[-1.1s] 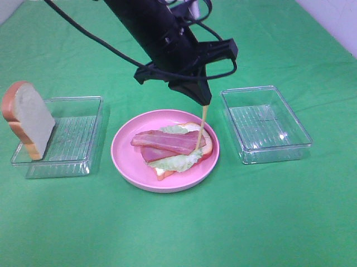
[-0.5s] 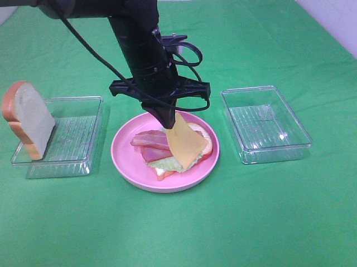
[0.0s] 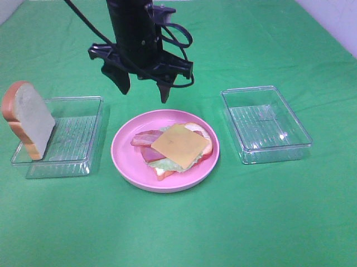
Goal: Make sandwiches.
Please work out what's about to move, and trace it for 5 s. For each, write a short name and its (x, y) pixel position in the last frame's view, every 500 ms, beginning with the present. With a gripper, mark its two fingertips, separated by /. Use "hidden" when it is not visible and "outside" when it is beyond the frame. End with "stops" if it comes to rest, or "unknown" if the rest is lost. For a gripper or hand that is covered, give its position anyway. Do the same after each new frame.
white bread slice: (28, 120) (28, 120) (28, 120) (28, 120) (29, 120) (36, 113) (68, 86) (119, 100) (171, 113) (187, 122) (179, 126)
black robot gripper: (125, 94)/(164, 103) (93, 31)/(138, 33) (59, 60)/(101, 63) (25, 89)/(64, 93) (2, 113)/(36, 118) (14, 110)/(29, 110) (45, 86)/(61, 85) (96, 101)/(111, 98) (147, 115)/(162, 111) (161, 126)/(176, 121) (148, 130)/(169, 122)

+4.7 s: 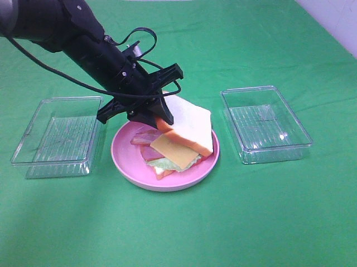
white bread slice: (184, 123) (177, 127) (173, 132) stops
black robot gripper: (158, 129)/(172, 124) (142, 129)/(167, 120) (113, 105)/(155, 97) (36, 61)/(84, 70) outside outside outside outside outside outside outside

